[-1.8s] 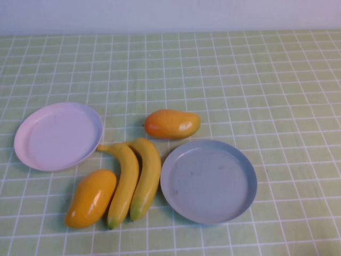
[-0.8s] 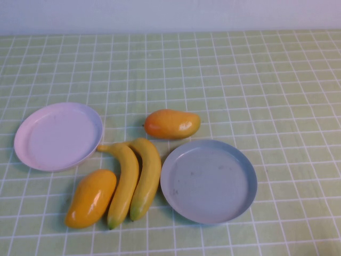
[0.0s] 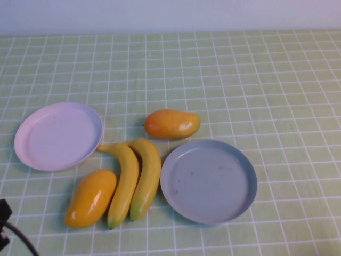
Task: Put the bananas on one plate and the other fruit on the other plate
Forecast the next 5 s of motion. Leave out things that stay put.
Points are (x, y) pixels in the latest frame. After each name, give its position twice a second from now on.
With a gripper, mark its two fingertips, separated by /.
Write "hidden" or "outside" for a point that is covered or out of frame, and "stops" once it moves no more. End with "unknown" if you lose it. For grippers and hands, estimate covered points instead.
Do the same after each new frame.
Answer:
yellow mango: (91, 198) (91, 198) (91, 198) (91, 198) (91, 199) (91, 200) (91, 200) (68, 153) (46, 137) (41, 136) (41, 135)
robot's left gripper: (4, 209)/(4, 209) (38, 188)/(38, 188) (86, 188)/(87, 188) (77, 193)/(110, 205) (71, 182)/(105, 193) (75, 196)/(107, 206) (78, 199)/(104, 207) (57, 147)/(84, 157) (29, 137)/(55, 139) (25, 133)/(56, 137) (100, 90)/(117, 105)

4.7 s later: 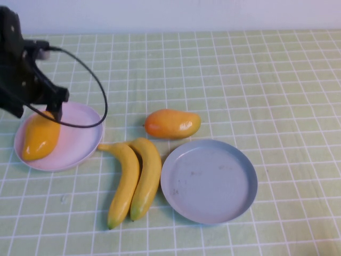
red-orange mango: (172, 124) (172, 124) (172, 124) (170, 122) (168, 119) (129, 121) (81, 124) (67, 132) (74, 139) (79, 139) (79, 139)
robot's left gripper: (25, 116)/(57, 119) (149, 89)/(155, 111) (185, 106)/(184, 130) (174, 108)/(174, 131) (172, 108)/(173, 129) (147, 79)/(165, 94) (68, 109)/(92, 116) (60, 129)/(83, 134) (56, 108)/(83, 112) (40, 71)/(41, 71) outside

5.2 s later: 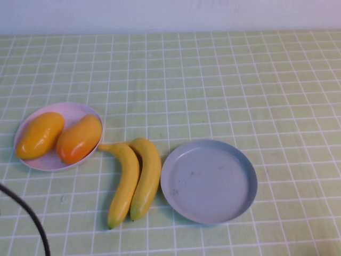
robot's right gripper: outside outside outside outside outside outside outside outside (339, 197)/(339, 197) (248, 189)/(249, 189) (151, 172)/(166, 167)

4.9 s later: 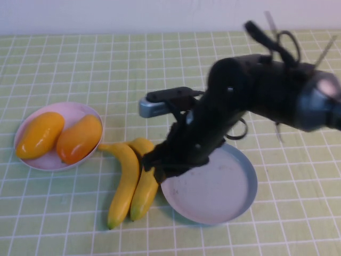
yellow banana: (147, 177) (147, 176) (149, 174) (148, 159) (186, 169) (223, 178) (232, 181) stops
yellow banana: (124, 182) (124, 182) (124, 186) (124, 186) (124, 186) (124, 186) (124, 186) (124, 186) (136, 181) (166, 171) (197, 161)
robot's right gripper: (158, 177)/(173, 172) (143, 154)/(158, 148) (139, 154)/(153, 148) (139, 138)/(154, 132) (211, 126)/(228, 121) (221, 155)/(237, 152) (224, 161)/(245, 157) (147, 152)/(169, 144) (111, 174)/(131, 164) (114, 169)/(128, 161) (178, 128)/(196, 125)

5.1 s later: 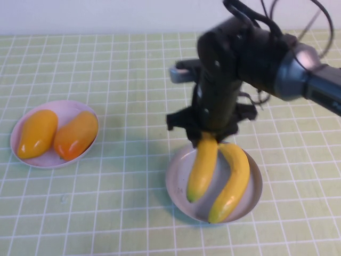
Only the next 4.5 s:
yellow banana: (203, 158) (204, 165) (205, 172) (206, 178) stops
robot's right gripper: (194, 142)/(212, 141) (202, 166)/(219, 166) (202, 161)/(226, 161) (260, 165)/(261, 165) (329, 210)/(329, 209) outside outside outside outside outside

